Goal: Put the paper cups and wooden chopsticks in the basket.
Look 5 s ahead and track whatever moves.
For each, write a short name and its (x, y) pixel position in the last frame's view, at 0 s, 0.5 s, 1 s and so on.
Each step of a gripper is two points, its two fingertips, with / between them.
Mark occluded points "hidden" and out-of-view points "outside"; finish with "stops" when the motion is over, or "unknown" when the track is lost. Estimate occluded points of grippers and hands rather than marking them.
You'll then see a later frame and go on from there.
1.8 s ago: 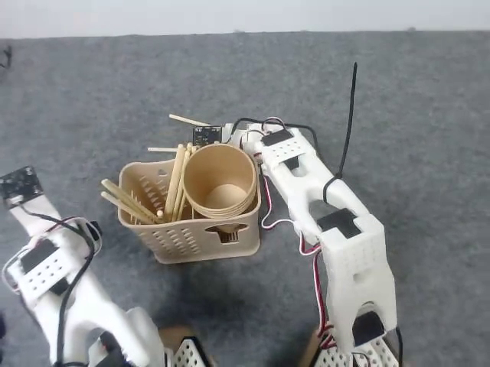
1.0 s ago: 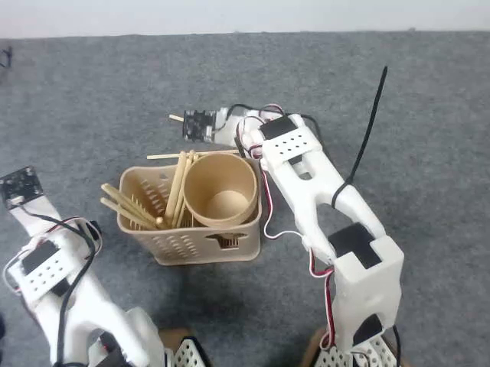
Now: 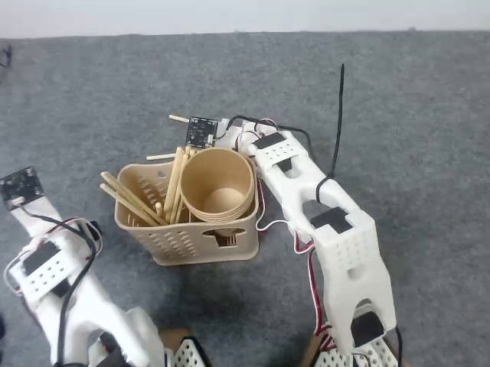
wooden chopstick: (208, 152) (207, 138) (206, 124) (204, 104) (164, 87) (93, 116) (79, 141) (105, 158) (136, 181) (143, 198) (143, 198)
left gripper: (70, 239)/(96, 223) (70, 239)/(96, 223) (70, 239)/(96, 223) (70, 239)/(96, 223) (70, 238)/(96, 222) (66, 238)/(91, 222) (61, 240)/(85, 224) stops
right gripper: (240, 152)/(241, 146) (242, 144)/(244, 138) (245, 136)/(246, 130) (239, 121)/(241, 115) (179, 113)/(185, 107) (123, 159)/(130, 152) (122, 188)/(129, 182) (128, 191)/(141, 171) (179, 172)/(204, 134) (260, 142)/(286, 115) (278, 154)/(301, 129)

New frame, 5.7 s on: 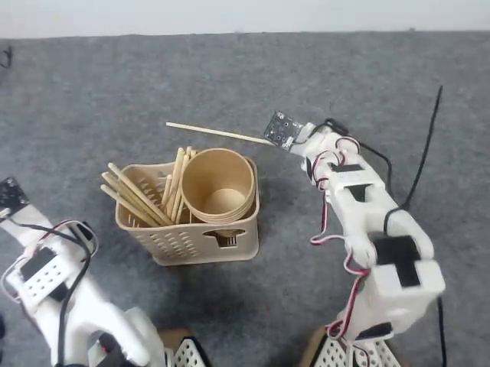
beige plastic basket: (191, 211) (190, 215) (191, 213) (191, 211) (191, 211) (191, 211) (194, 210) (196, 211) (196, 213) (196, 216) (273, 189)
stack of brown paper cups: (219, 190) (219, 199) (219, 197) (220, 193) (220, 193) (220, 193) (225, 192) (228, 196) (229, 202) (230, 209) (306, 184)
wooden chopstick: (143, 198) (142, 207) (143, 206) (144, 202) (144, 202) (144, 202) (148, 199) (151, 200) (151, 204) (152, 208) (223, 194)
bundle of wooden chopsticks: (161, 196) (160, 204) (161, 203) (162, 199) (162, 199) (162, 199) (166, 196) (169, 197) (170, 201) (171, 205) (245, 183)
left gripper: (62, 239)/(87, 222) (62, 239)/(87, 222) (65, 237)/(90, 221) (72, 223)/(99, 207) (80, 219)/(109, 204) (87, 225)/(118, 212) (90, 226)/(122, 213) stops
right gripper: (304, 171)/(322, 148) (274, 183)/(290, 158) (269, 183)/(284, 157) (298, 143)/(325, 125) (284, 138)/(318, 121) (234, 173)/(268, 149) (230, 188)/(262, 164) (236, 194)/(262, 176) (242, 200)/(260, 187) (247, 205)/(258, 198) (324, 177)/(335, 173)

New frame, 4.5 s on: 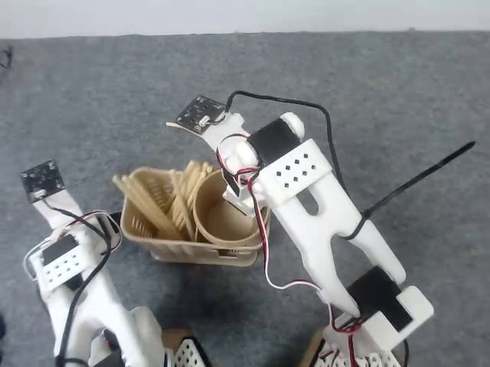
beige plastic basket: (196, 216) (273, 189) (323, 180) (334, 182) (334, 182) (333, 182) (328, 181) (323, 181) stops
stack of brown paper cups: (230, 209) (306, 184) (357, 169) (371, 165) (372, 165) (371, 165) (364, 166) (357, 166) (353, 167) stops
wooden chopstick: (152, 208) (223, 194) (271, 174) (286, 160) (287, 158) (286, 157) (281, 156) (275, 154) stops
wooden chopstick: (227, 134) (227, 134) (227, 134) (227, 134) (227, 134) (227, 134) (227, 134) (227, 132) (228, 132) (232, 145) (233, 154)
bundle of wooden chopsticks: (171, 205) (245, 183) (295, 165) (308, 159) (308, 159) (307, 159) (302, 158) (297, 158) stops
left gripper: (90, 226)/(124, 213) (90, 226)/(123, 213) (90, 226)/(123, 213) (97, 207)/(135, 197) (130, 157)/(173, 152) (169, 110)/(211, 109) (173, 119)/(206, 116) (176, 125)/(204, 122) (177, 127)/(204, 123) (177, 133)/(196, 141) (172, 136)/(183, 153)
right gripper: (247, 205)/(258, 198) (324, 177)/(335, 173) (375, 166)/(386, 165) (390, 158)/(419, 149) (407, 157)/(448, 151) (425, 166)/(464, 171) (408, 177)/(440, 184) (397, 180)/(428, 187) stops

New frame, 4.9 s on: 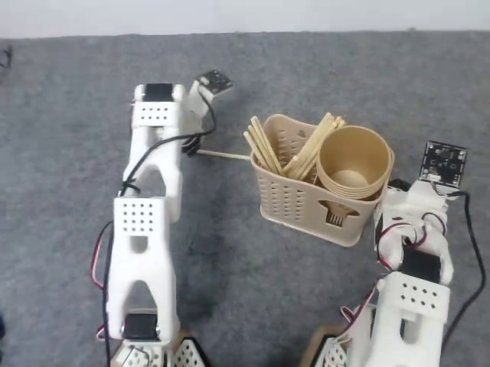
wooden chopstick: (234, 156) (229, 148) stops
left gripper: (177, 138)/(189, 155) (154, 125)/(160, 142) (168, 127)/(173, 147) (185, 131)/(188, 154) (189, 135)/(191, 147) (190, 135)/(191, 145) (187, 135)/(188, 145) (181, 128)/(184, 141) (199, 130)/(201, 158) (196, 130)/(198, 154) (193, 130)/(195, 150)
right gripper: (393, 180)/(425, 186) (393, 180)/(425, 186) (409, 179)/(439, 188) (429, 178)/(457, 191) (429, 178)/(457, 191) (426, 177)/(455, 190) (426, 177)/(455, 190) (426, 177)/(455, 190) (426, 177)/(455, 190) (424, 177)/(452, 190) (421, 178)/(450, 190)

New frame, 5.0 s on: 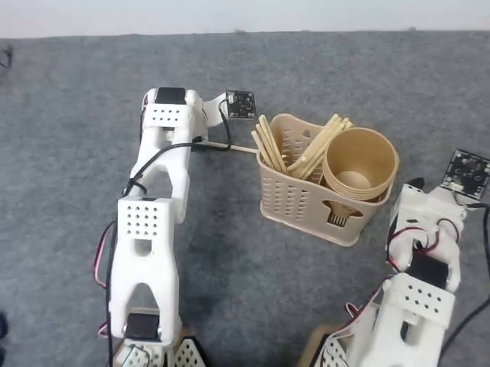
stack of brown paper cups: (359, 168) (359, 168) (359, 168) (359, 168) (359, 168) (359, 168) (359, 168) (359, 168) (359, 168) (347, 168) (344, 172)
wooden chopstick: (277, 153) (277, 153) (277, 153) (277, 153) (277, 153) (277, 153) (277, 153) (277, 153) (277, 153) (268, 155) (266, 158)
wooden chopstick: (232, 147) (233, 148) (234, 148) (281, 100) (328, 51) (325, 26) (302, 30) (302, 43) (286, 105) (270, 141) (279, 142)
bundle of wooden chopsticks: (299, 158) (299, 158) (299, 158) (299, 158) (299, 158) (299, 158) (299, 158) (299, 158) (299, 158) (289, 158) (289, 160)
left gripper: (193, 130)/(195, 150) (196, 136)/(198, 149) (200, 142)/(200, 148) (235, 109)/(236, 114) (269, 75)/(273, 80) (287, 62)/(294, 66) (289, 77)/(298, 79) (287, 96)/(295, 98) (288, 105)/(314, 116) (247, 113)/(288, 127) (214, 125)/(256, 139)

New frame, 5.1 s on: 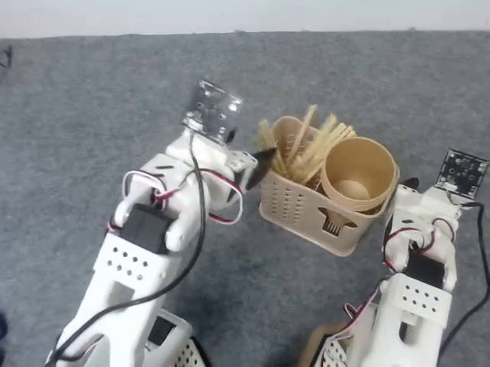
beige plastic basket: (324, 187) (324, 187) (322, 185) (296, 186) (261, 185) (249, 184) stops
stack of brown paper cups: (357, 177) (357, 177) (353, 176) (324, 177) (288, 176) (276, 174) stops
wooden chopstick: (276, 158) (276, 159) (277, 153) (249, 152) (212, 153) (200, 153) stops
wooden chopstick: (297, 146) (296, 147) (296, 140) (269, 141) (233, 144) (220, 144) stops
bundle of wooden chopsticks: (301, 162) (301, 164) (300, 159) (272, 159) (235, 158) (223, 158) stops
left gripper: (236, 130)/(276, 149) (246, 135)/(282, 157) (263, 132)/(284, 141) (245, 137)/(257, 141) (208, 139)/(221, 142) (169, 113)/(210, 120) (69, 156)/(130, 153) (81, 190)/(132, 184) (112, 214)/(152, 210) (135, 235)/(166, 231) (136, 240)/(164, 236)
right gripper: (416, 178)/(446, 189) (413, 181)/(443, 190) (413, 180)/(443, 190) (413, 180)/(443, 190) (413, 180)/(443, 190) (413, 180)/(443, 190) (404, 177)/(435, 185) (405, 195)/(440, 202) (399, 220)/(431, 223) (389, 236)/(418, 236) (377, 221)/(406, 223)

